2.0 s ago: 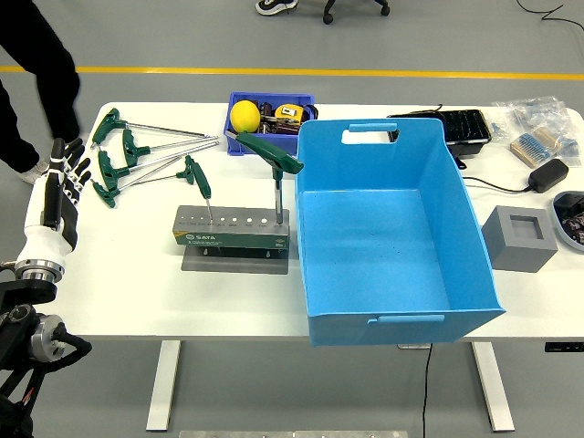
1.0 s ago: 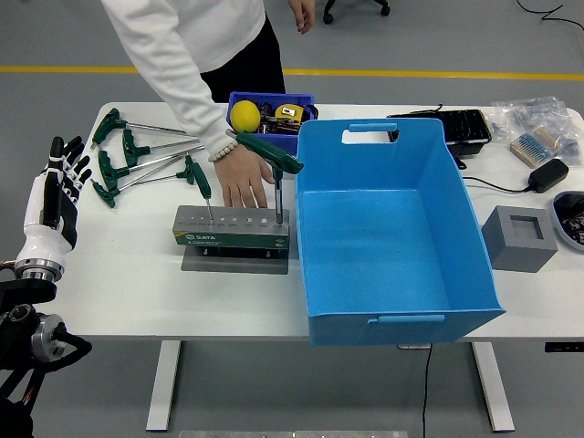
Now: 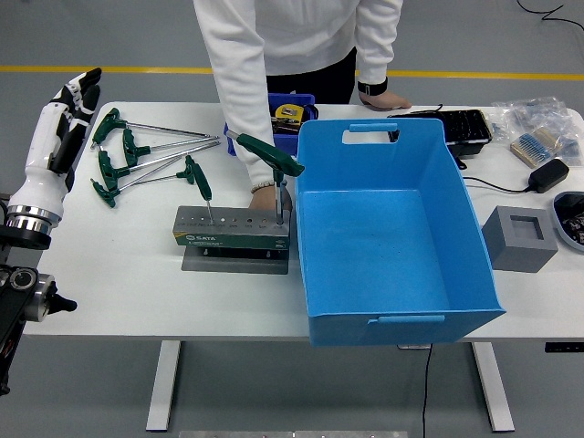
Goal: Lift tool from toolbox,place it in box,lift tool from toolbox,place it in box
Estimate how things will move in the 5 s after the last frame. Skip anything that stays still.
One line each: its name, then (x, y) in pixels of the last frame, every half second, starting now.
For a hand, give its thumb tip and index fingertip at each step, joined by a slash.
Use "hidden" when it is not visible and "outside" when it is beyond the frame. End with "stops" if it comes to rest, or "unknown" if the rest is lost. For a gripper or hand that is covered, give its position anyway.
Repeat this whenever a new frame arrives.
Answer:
white and black robot hand: (95, 88)/(99, 70) (263, 141)/(250, 70) (305, 190)/(297, 115) (308, 193)/(297, 137) (311, 196)/(294, 152) (303, 194)/(281, 155) (297, 189)/(274, 153) (294, 191)/(268, 155) (296, 187)/(269, 154) (298, 181)/(269, 148) (301, 172)/(269, 139)
human hand with bead bracelet on the left: (291, 211)/(278, 230) (290, 212)/(278, 230) (289, 212)/(277, 230) (289, 212)/(277, 230) (288, 212)/(277, 230) (287, 212)/(276, 230) (287, 211)/(276, 230) (287, 211)/(276, 230) (286, 211)/(275, 230) (283, 211)/(271, 229) (277, 212)/(264, 228)
human hand with watch and ring on the right: (366, 107)/(400, 109) (358, 107)/(386, 115) stops

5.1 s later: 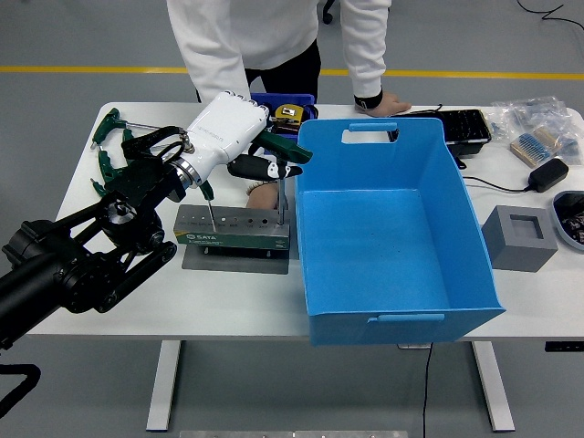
large green T-handle hex key: (276, 162) (276, 154) (278, 145) (283, 139) (294, 158) (305, 170) (303, 170) (303, 186) (300, 163) (301, 142) (310, 112)
small green T-handle hex key: (205, 193) (199, 193) (209, 211) (205, 197) (212, 214) (225, 219) (224, 222) (210, 227) (205, 221) (203, 217) (209, 211)
grey metal tool rack: (234, 239) (235, 236) (241, 236) (238, 235) (242, 249) (244, 255) (235, 258) (238, 260) stops
white and black robot hand: (301, 171)/(269, 137) (300, 162)/(267, 127) (298, 148)/(266, 119) (303, 141)/(270, 111) (315, 163)/(287, 130) (326, 175)/(302, 137) (324, 175)/(302, 136) (323, 193)/(304, 155) (320, 168)/(300, 127) (322, 147)/(298, 105) (332, 118)/(303, 72)
human hand with bead bracelet on the left: (276, 212)/(263, 228) (274, 203)/(256, 218) (265, 195)/(248, 209) (268, 197)/(251, 210) (271, 212)/(253, 224) (272, 218)/(255, 229) (266, 223)/(248, 233) (268, 225)/(252, 236) (261, 215)/(243, 231) (239, 223)/(221, 237) (243, 223)/(226, 236)

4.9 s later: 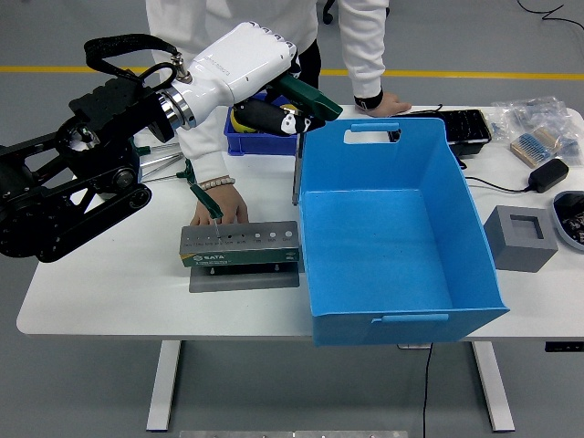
large green T-handle hex key: (302, 117) (340, 92) (370, 157) (380, 221) (376, 257) (363, 300) (360, 310) (365, 305) (376, 276) (368, 266) (370, 272)
small green T-handle hex key: (209, 211) (209, 211) (209, 211) (196, 205) (184, 201) (182, 201) (182, 201) (183, 201) (185, 204) (186, 205) hidden
grey metal tool rack: (241, 256) (241, 256) (240, 256) (225, 251) (216, 247) stops
light blue plastic box: (392, 235) (392, 235) (392, 235) (390, 235) (373, 233) stops
white and black robot hand: (324, 123)/(297, 78) (365, 97)/(329, 45) (393, 162)/(362, 115) (402, 230)/(377, 188) (407, 235)/(379, 210) (410, 225)/(399, 185) (348, 187)/(335, 146) (280, 183)/(256, 152) (253, 207)/(219, 183) (246, 231)/(216, 205) (235, 238)/(208, 212)
human hand with bead bracelet on the left: (244, 224)/(226, 236) (241, 223)/(224, 236) (237, 223)/(220, 236) (219, 214)/(204, 230) (212, 210)/(196, 226) (212, 210)/(195, 225) (218, 211)/(200, 223) stops
human hand with watch and ring on the right: (357, 108)/(384, 116) (357, 108)/(384, 116) (350, 86)/(370, 95) (305, 116)/(316, 137) (282, 127)/(291, 153) (276, 121)/(293, 144) (335, 177)/(355, 203) (351, 251)/(375, 273) (342, 221)/(355, 235) (348, 180)/(355, 196) (339, 130)/(347, 143)

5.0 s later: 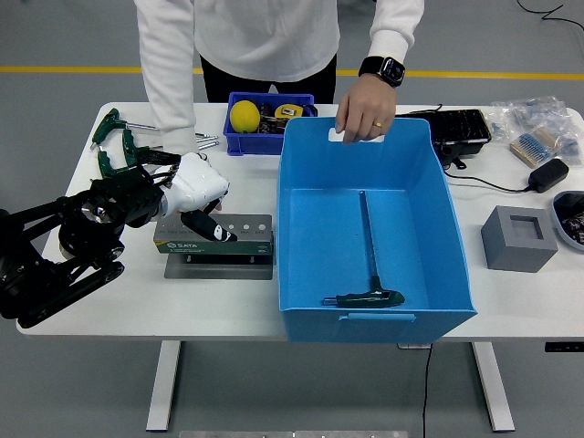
small green T-handle hex key: hidden hidden hidden hidden hidden (198, 207) (202, 193) (203, 174) (205, 154) (216, 97) (295, 105)
white and black robot hand: (235, 238)/(208, 212) (223, 235)/(195, 211) (221, 240)/(193, 214) (221, 241)/(193, 214) (224, 240)/(195, 213) (229, 234)/(201, 204) (229, 217)/(203, 187) (224, 199)/(204, 168) (226, 183)/(208, 151) (241, 127)/(220, 92) (330, 131)/(301, 96)
human hand with bead bracelet on the left: (219, 208)/(203, 220) (218, 208)/(202, 219) (218, 208)/(202, 219) (218, 208)/(202, 219) (215, 208)/(201, 219) (215, 207)/(203, 219) (217, 207)/(203, 218) (216, 207)/(197, 216) (211, 206)/(204, 215) (211, 201)/(206, 215) (158, 67)/(148, 88)
human hand with watch and ring on the right: (339, 130)/(347, 143) (326, 128)/(339, 150) (326, 128)/(339, 150) (326, 128)/(339, 150) (326, 128)/(339, 150) (327, 129)/(340, 150) (327, 129)/(340, 150) (327, 129)/(340, 150) (327, 129)/(340, 150) (326, 129)/(340, 151) (320, 72)/(328, 86)

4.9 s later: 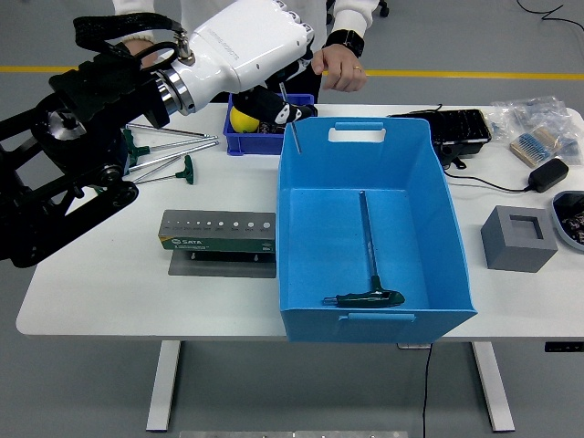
small green T-handle hex key: (282, 84) (349, 187) (345, 215) (326, 247) (314, 266) stops
white and black robot hand: (316, 110)/(287, 74) (385, 215)/(357, 184) (391, 243)/(376, 209) (361, 162)/(346, 117) (262, 70)/(252, 41) (86, 77)/(106, 88) (37, 156)/(64, 166) (85, 154)/(121, 167) (99, 149)/(136, 158) (89, 144)/(127, 150) (82, 139)/(120, 143)
human hand with watch and ring on the right: (318, 72)/(326, 88) (329, 71)/(336, 81) (224, 56)/(233, 68) outside outside outside outside outside outside outside outside

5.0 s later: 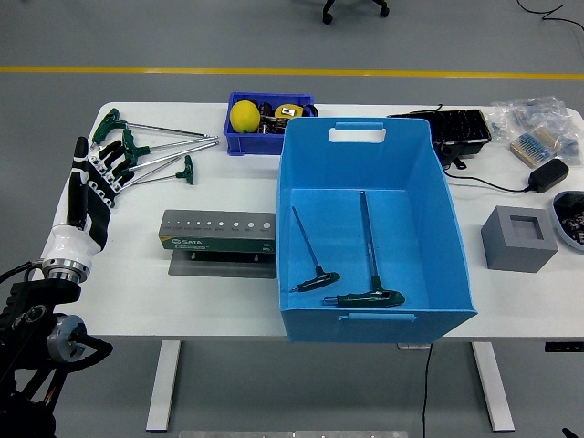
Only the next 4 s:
white and black robot hand: (82, 139)/(120, 143) (68, 134)/(107, 139) (61, 137)/(99, 141) (51, 135)/(89, 138) (48, 137)/(87, 141) (49, 138)/(87, 141) (50, 138)/(87, 141) (48, 141)/(85, 144) (44, 141)/(81, 144)

